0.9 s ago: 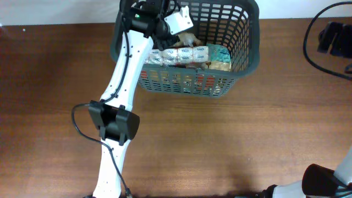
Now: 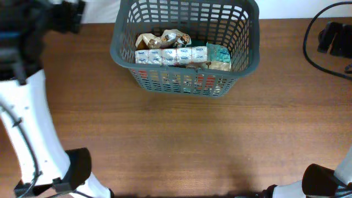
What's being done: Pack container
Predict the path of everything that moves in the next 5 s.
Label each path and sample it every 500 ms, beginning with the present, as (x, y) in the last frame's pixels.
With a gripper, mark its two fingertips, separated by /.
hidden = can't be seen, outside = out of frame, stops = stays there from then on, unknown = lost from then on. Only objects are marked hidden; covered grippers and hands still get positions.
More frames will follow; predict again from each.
robot's left gripper: outside/(76, 2) outside/(38, 27) outside/(42, 34) outside/(42, 34) outside/(42, 34) outside/(42, 34) outside/(42, 34) outside/(42, 34) outside/(42, 34) (27, 46)/(72, 51) (65, 87)/(106, 92)
robot's right gripper: (320, 35)/outside (321, 33)/outside (320, 35)/outside (322, 31)/outside (302, 62)/(349, 61) (261, 112)/(295, 108) (248, 120)/(278, 115) (246, 122)/(275, 117) stops

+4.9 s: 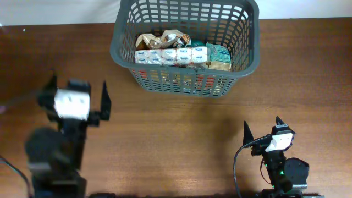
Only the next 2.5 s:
robot's left gripper: (60, 76)/(103, 82) (78, 115)/(114, 117) (86, 119)/(119, 121) (90, 121)/(121, 123) stops

